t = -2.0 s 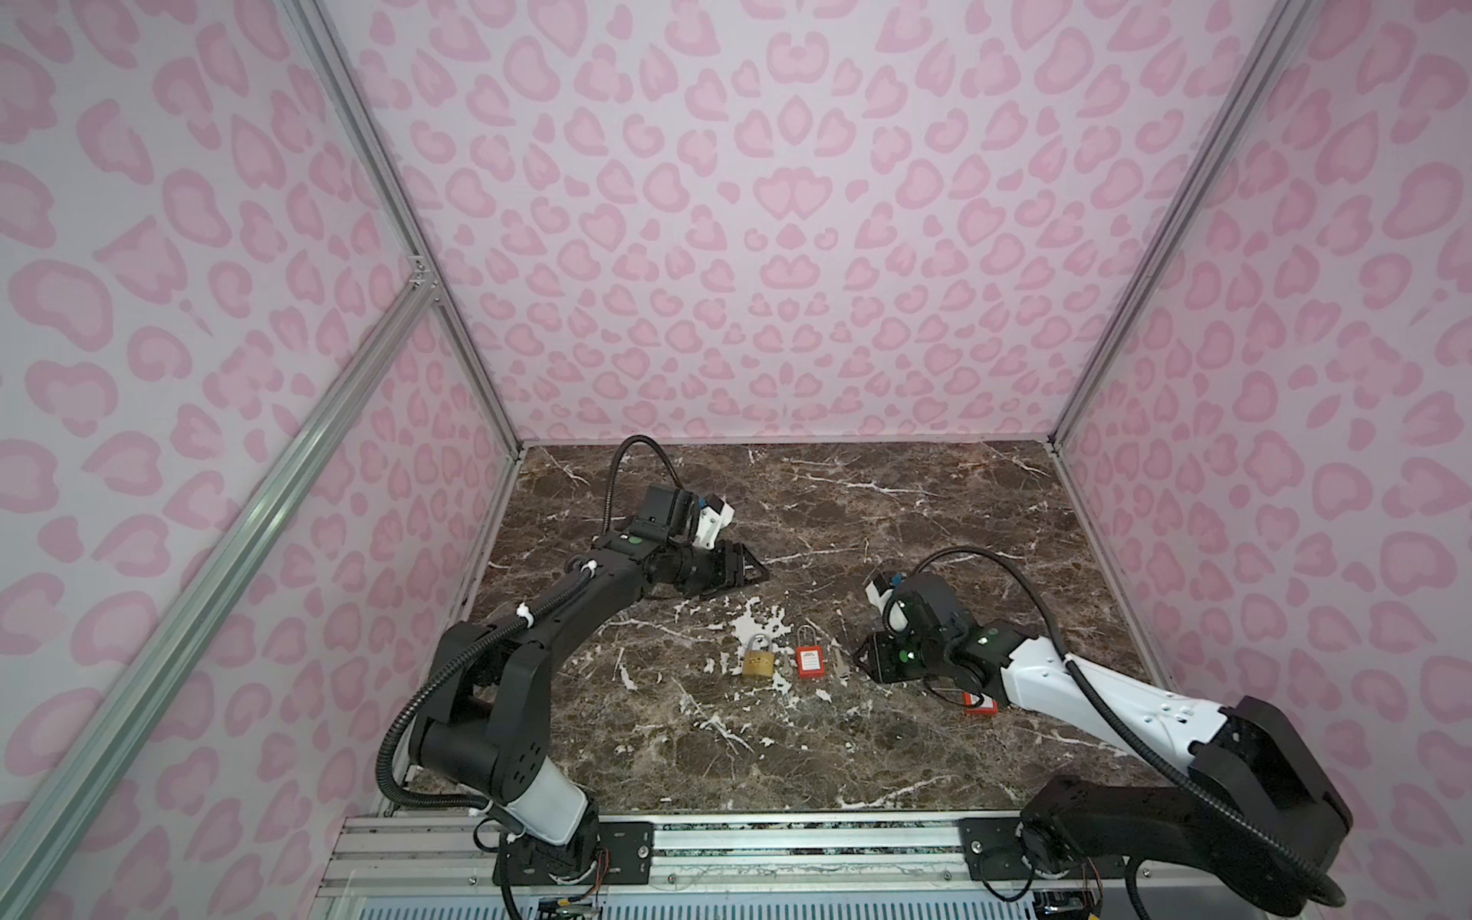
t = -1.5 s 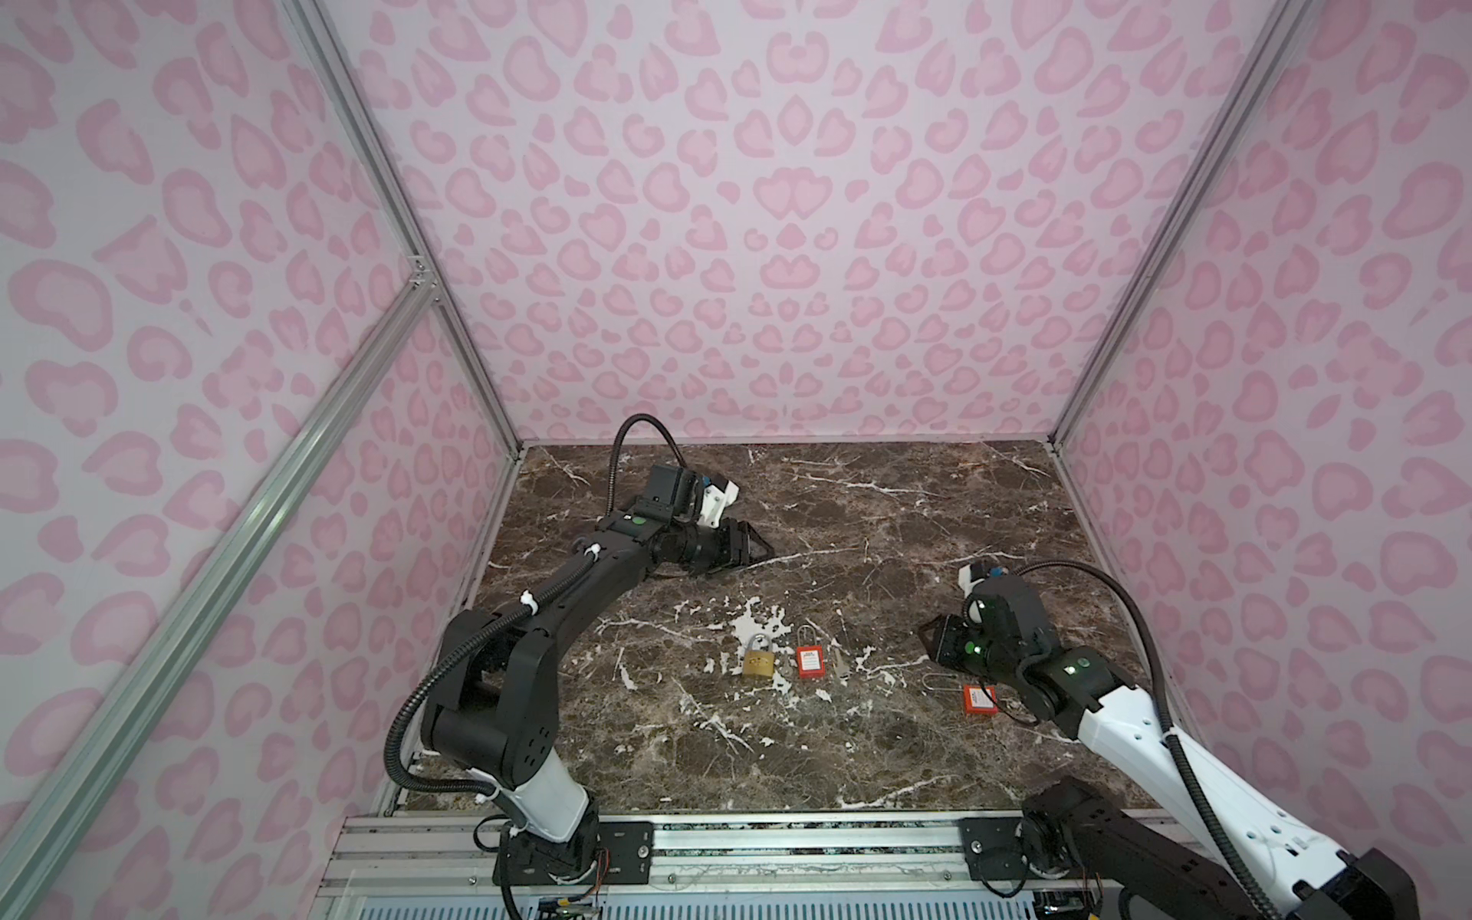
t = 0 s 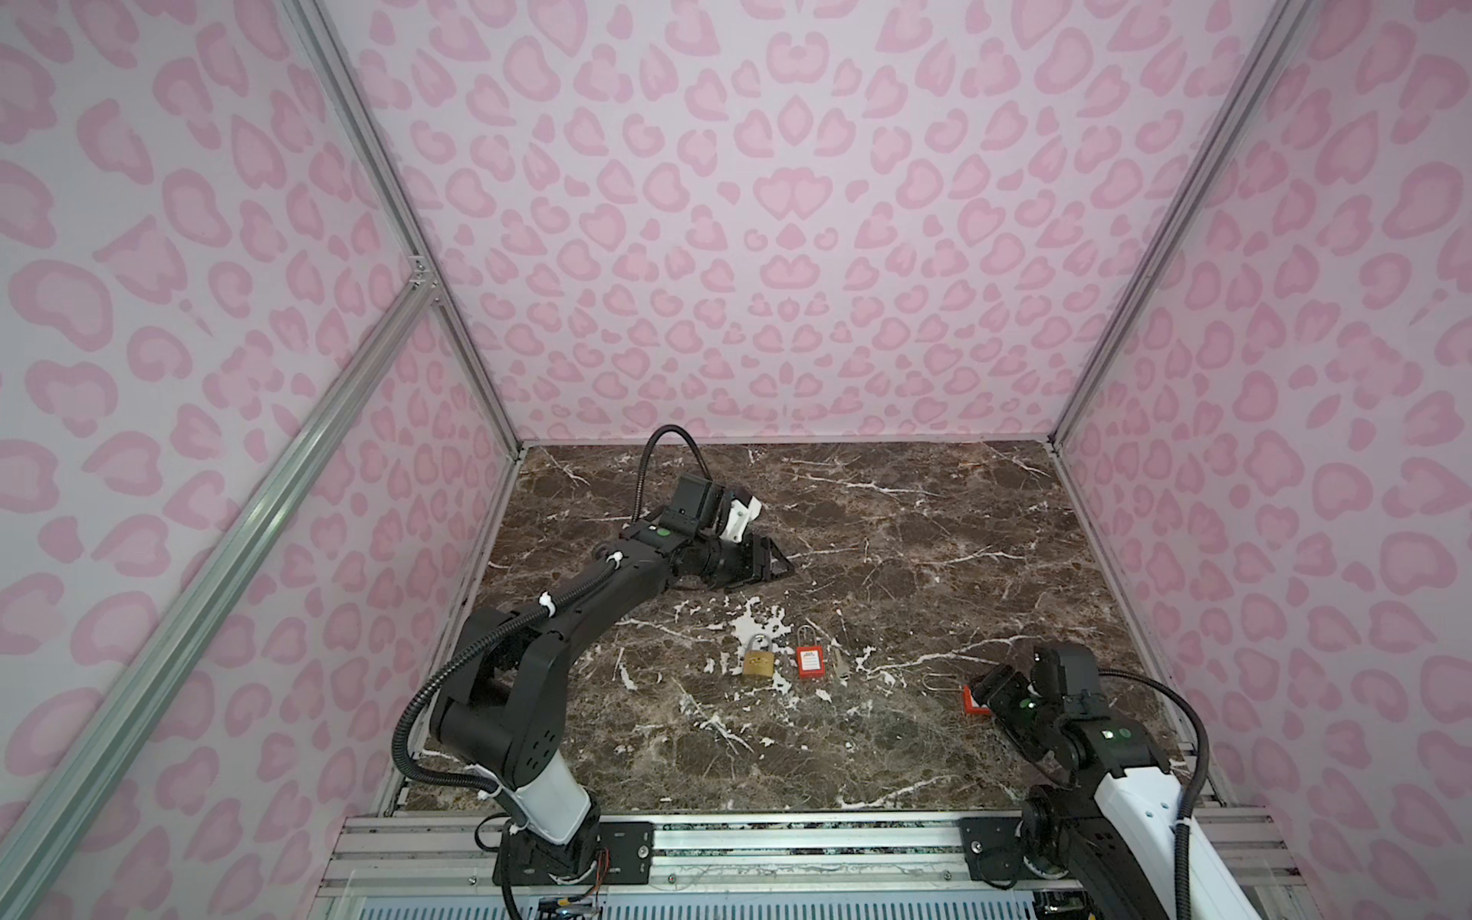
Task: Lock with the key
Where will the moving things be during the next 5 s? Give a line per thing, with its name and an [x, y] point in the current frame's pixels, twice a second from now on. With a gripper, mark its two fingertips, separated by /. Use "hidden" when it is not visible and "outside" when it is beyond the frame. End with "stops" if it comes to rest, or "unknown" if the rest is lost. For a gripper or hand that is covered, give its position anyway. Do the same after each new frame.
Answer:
red padlock: [975, 699] [972, 696] [949, 689] [918, 681] [913, 672] [915, 669] [914, 671] [909, 678] hidden [869, 630] [826, 591]
robot's right gripper: [971, 685]/[1001, 720] [968, 674]/[1002, 706] [941, 667]/[964, 701] [909, 664]/[933, 696] [899, 656]/[937, 673] [895, 652]/[933, 652] [883, 661]/[917, 659] [884, 684]/[916, 676] [897, 688]/[917, 682] [870, 644]/[890, 639] [825, 607]/[843, 603]

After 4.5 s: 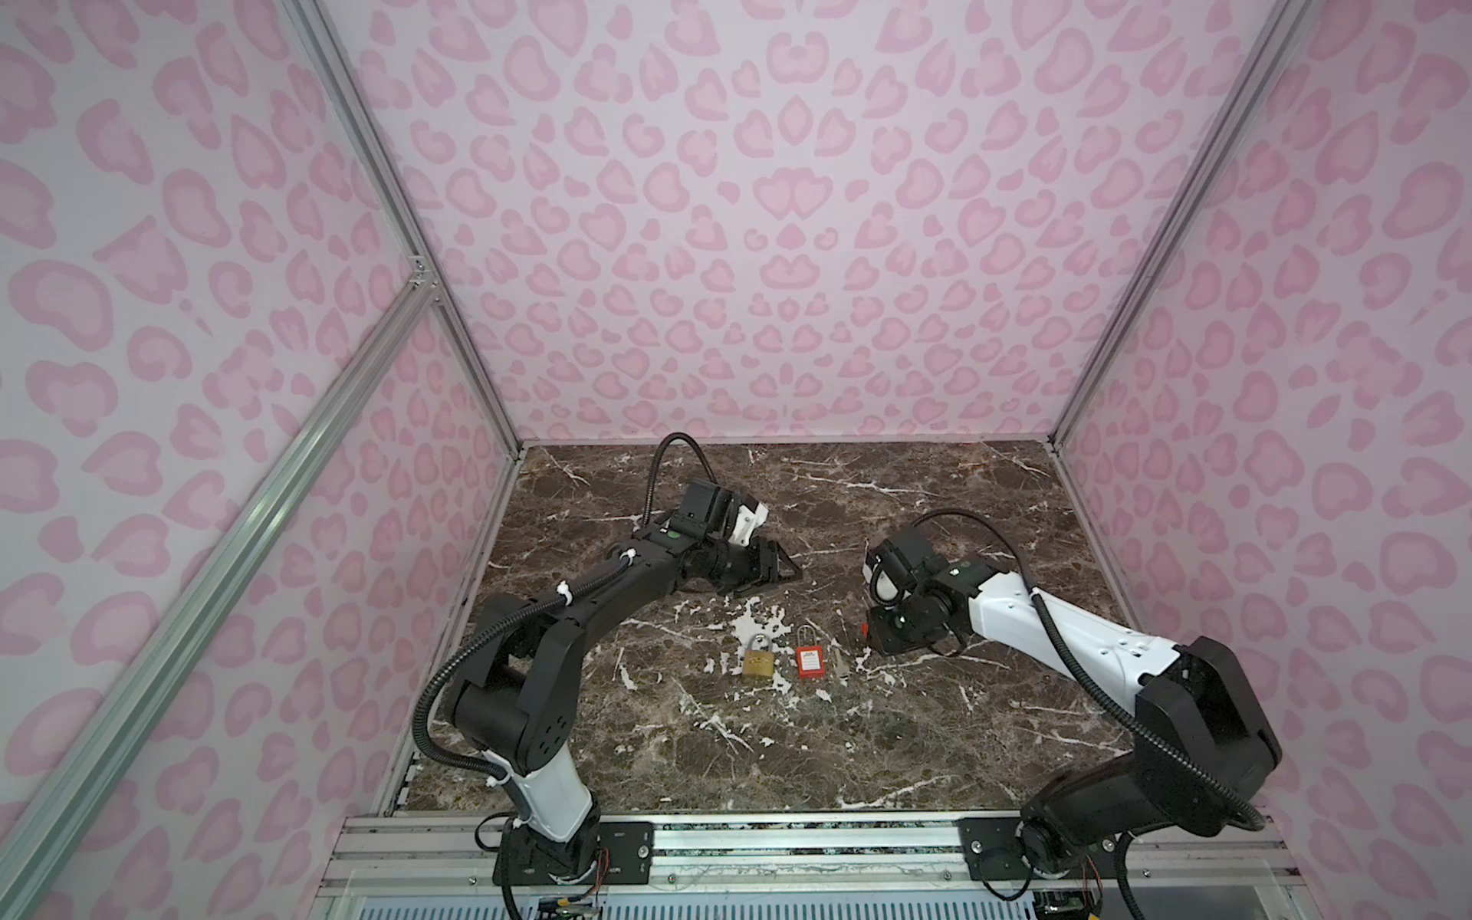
red padlock: [869, 630] [826, 591] [806, 589] [803, 591] [803, 575] [813, 504] [821, 474] stops
small silver key: hidden hidden hidden hidden [821, 589] [836, 515] [844, 490] hidden hidden hidden hidden
robot's left gripper: [781, 584]/[802, 575] [788, 585]/[808, 575] [795, 586]/[813, 578] [805, 583]/[811, 580] [800, 563]/[808, 559] [807, 494]/[812, 490] [818, 469]/[821, 465] [818, 466]/[820, 462] [816, 464]/[819, 461] [813, 466]/[819, 457] [776, 461]/[783, 451]
robot's right gripper: [870, 644]/[890, 639] [825, 607]/[843, 603] [806, 602]/[823, 596] [800, 602]/[819, 594] [822, 571]/[851, 565] [850, 509]/[865, 519] [841, 474]/[843, 489] [828, 468]/[827, 481] [818, 473]/[818, 478] [821, 472]/[820, 475] [832, 482]/[832, 485]

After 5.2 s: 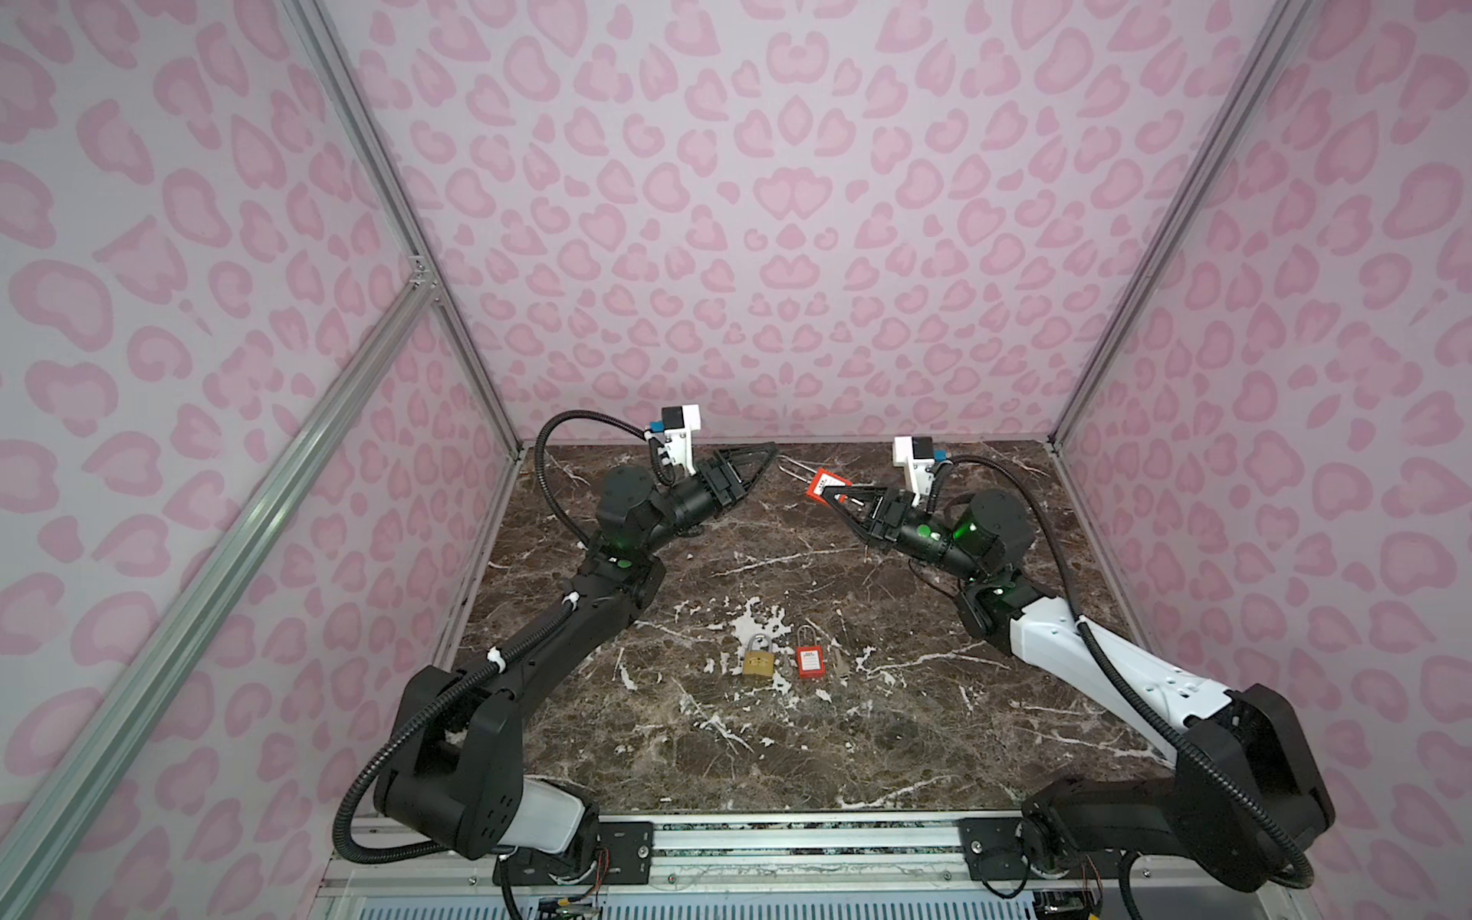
red padlock: [821, 483] [812, 483] [805, 479] [799, 475] [810, 462] [791, 478] stops
robot's right gripper: [824, 491]/[824, 495] [814, 491]/[815, 494] [811, 491]/[811, 494] [801, 482]/[800, 485] [813, 468]/[812, 472] [790, 482]/[789, 485] [789, 484]/[788, 488] [806, 483]/[803, 494] [816, 493]/[816, 501] [819, 485]/[817, 497] [811, 494]/[809, 504]

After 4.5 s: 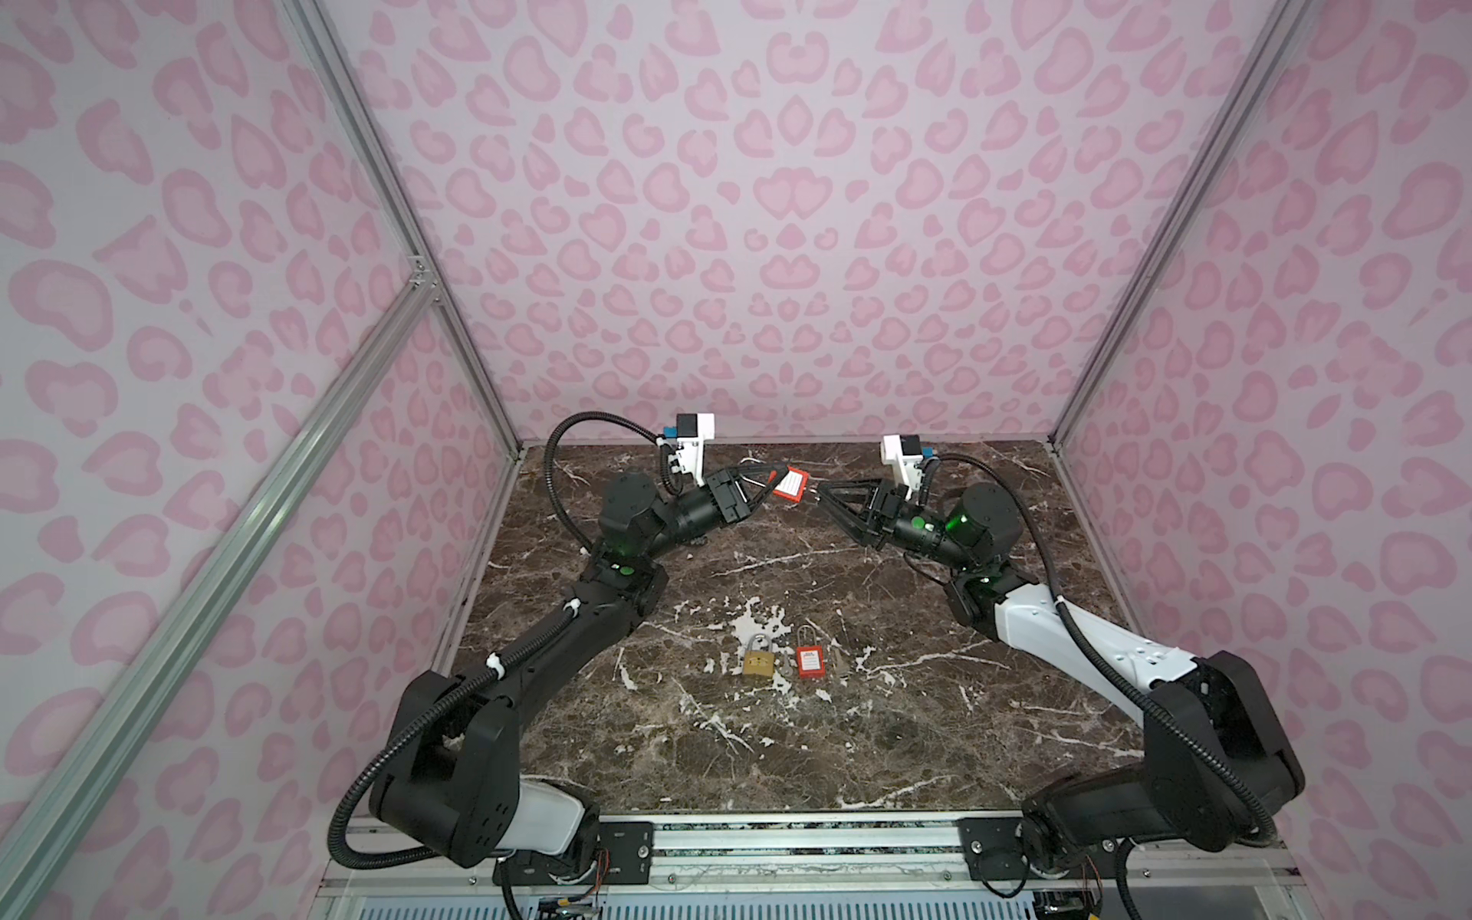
red padlock: [787, 485] [787, 485] [787, 485] [787, 485] [788, 485] [791, 485] [796, 497] [796, 502] [787, 490] [777, 482] [816, 565]
small silver key: [814, 495] [814, 495] [814, 495] [814, 495] [814, 495] [817, 495] [822, 510] [824, 516] [818, 504] [842, 501] [889, 516]
robot's left gripper: [784, 471]/[787, 469] [784, 471]/[787, 469] [785, 471]/[788, 469] [785, 471]/[788, 469] [786, 471]/[789, 469] [786, 472]/[789, 469] [792, 486]/[793, 481] [793, 492]/[795, 487] [787, 483]/[789, 479] [768, 464]/[771, 460] [811, 556]/[818, 554]
robot's right gripper: [819, 486]/[817, 497] [811, 493]/[809, 504] [810, 496]/[809, 498] [808, 494]/[808, 500] [806, 490]/[806, 492] [808, 493]/[808, 495] [815, 509]/[817, 509] [822, 517]/[823, 517] [825, 510]/[825, 510] [843, 505]/[843, 505] [896, 520]/[897, 521]

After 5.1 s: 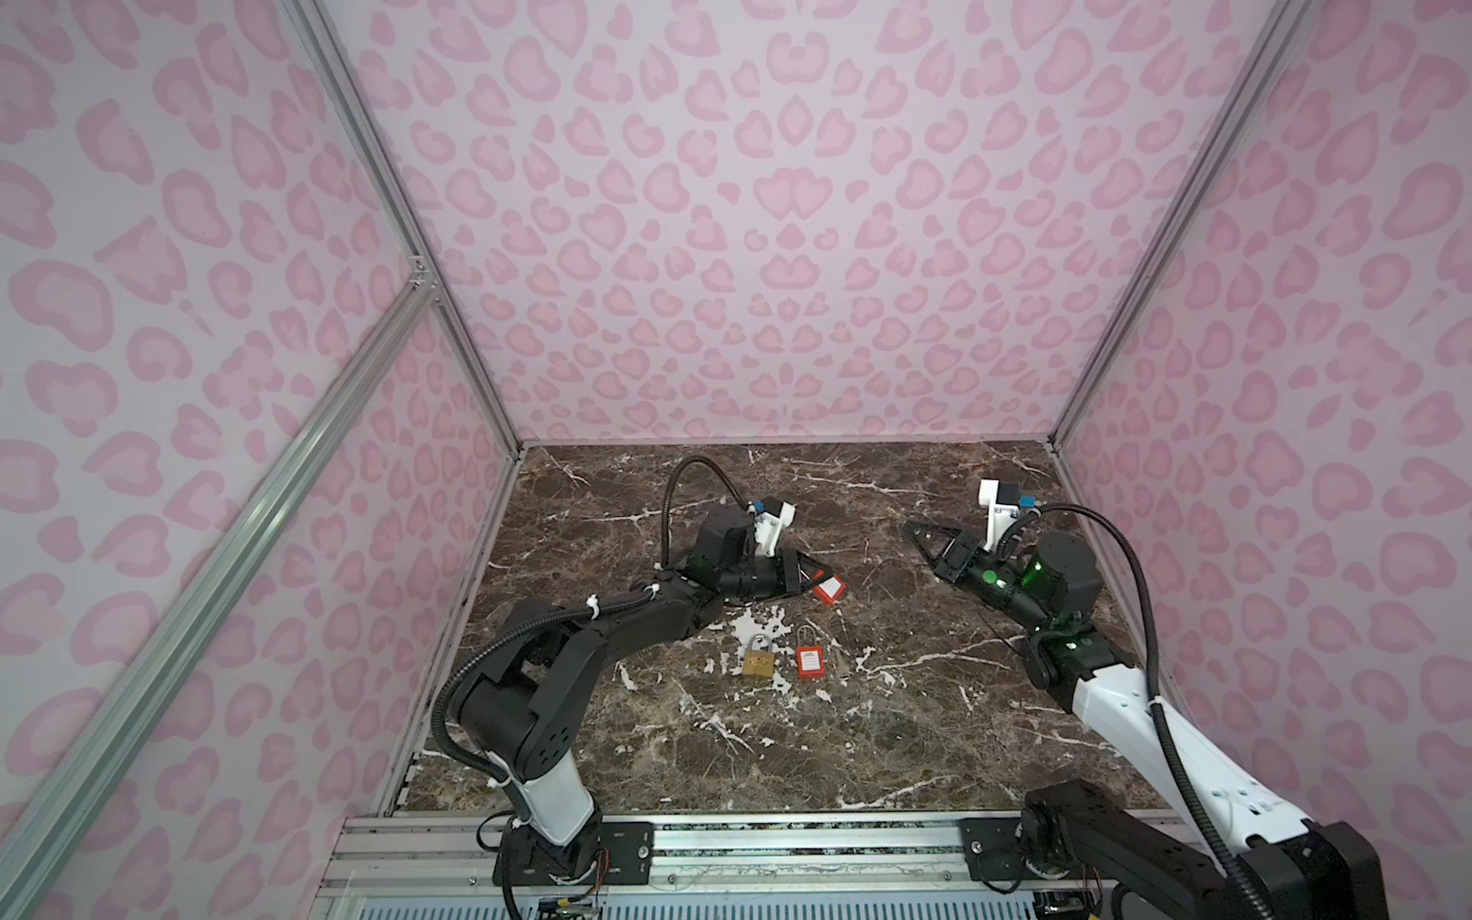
red padlock: [826, 586] [856, 640] [876, 662] stops
small silver key: [899, 520] [928, 518] [937, 520] [938, 520] [938, 520] [938, 520] [939, 523] [941, 541] [943, 558] [921, 599] [903, 633]
robot's left gripper: [825, 574]/[831, 572] [868, 633]/[876, 633] [880, 652]/[888, 653] [881, 651]/[889, 652] [877, 654]/[887, 654] [866, 647]/[887, 649] [861, 634]/[887, 635] [864, 629]/[889, 630] [857, 597]/[883, 596] [837, 573]/[864, 570] [829, 578]/[855, 574]
robot's right gripper: [905, 525]/[907, 526] [938, 524]/[939, 525] [947, 530]/[948, 531] [945, 530]/[946, 531] [945, 530]/[946, 531] [945, 530]/[946, 531] [945, 533]/[946, 534] [948, 537]/[949, 538] [953, 556]/[954, 557] [925, 612]/[926, 614] [910, 642]/[911, 644]

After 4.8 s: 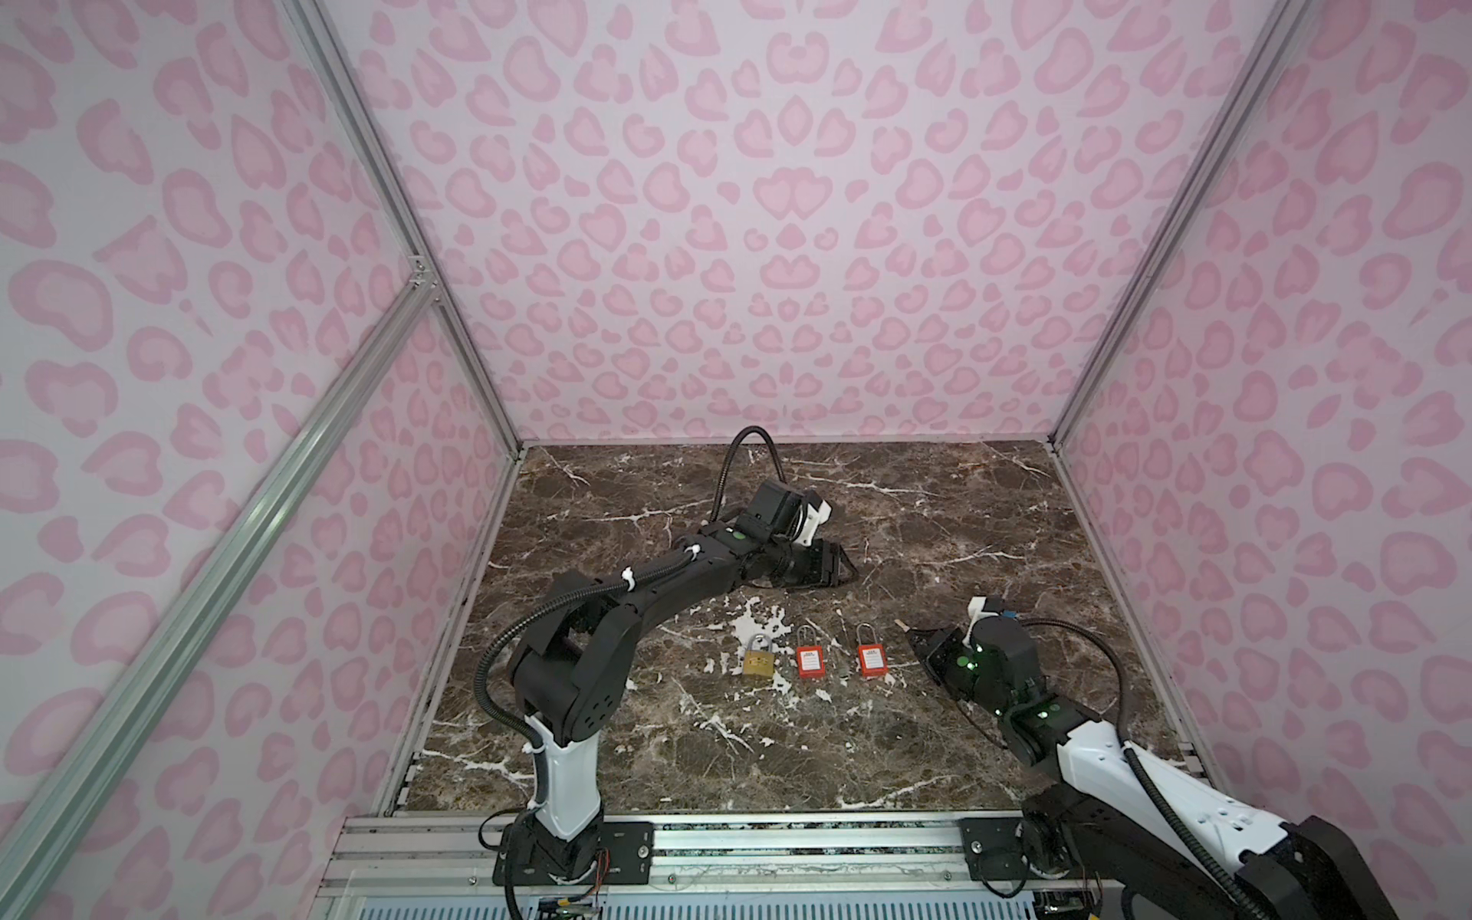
small silver key: [904, 628] [901, 641] [898, 654] stops
robot's left gripper: [832, 579]/[858, 576] [825, 573]/[851, 569] [818, 574]/[844, 570] [815, 576]/[841, 571] [814, 576]/[841, 571] [814, 579]/[840, 574] [813, 578]/[839, 573] [813, 575]/[839, 570] [813, 575]/[839, 570] [766, 554]/[812, 549] [597, 535]/[659, 533]
robot's right gripper: [909, 634]/[910, 636] [913, 647]/[914, 649] [896, 656]/[898, 658] [904, 655]/[905, 657] [905, 657]/[907, 660] [898, 641]/[912, 667] [907, 638]/[929, 673] [898, 632]/[921, 665] [889, 630]/[911, 663] [942, 566]/[978, 601] [989, 576]/[1053, 593]

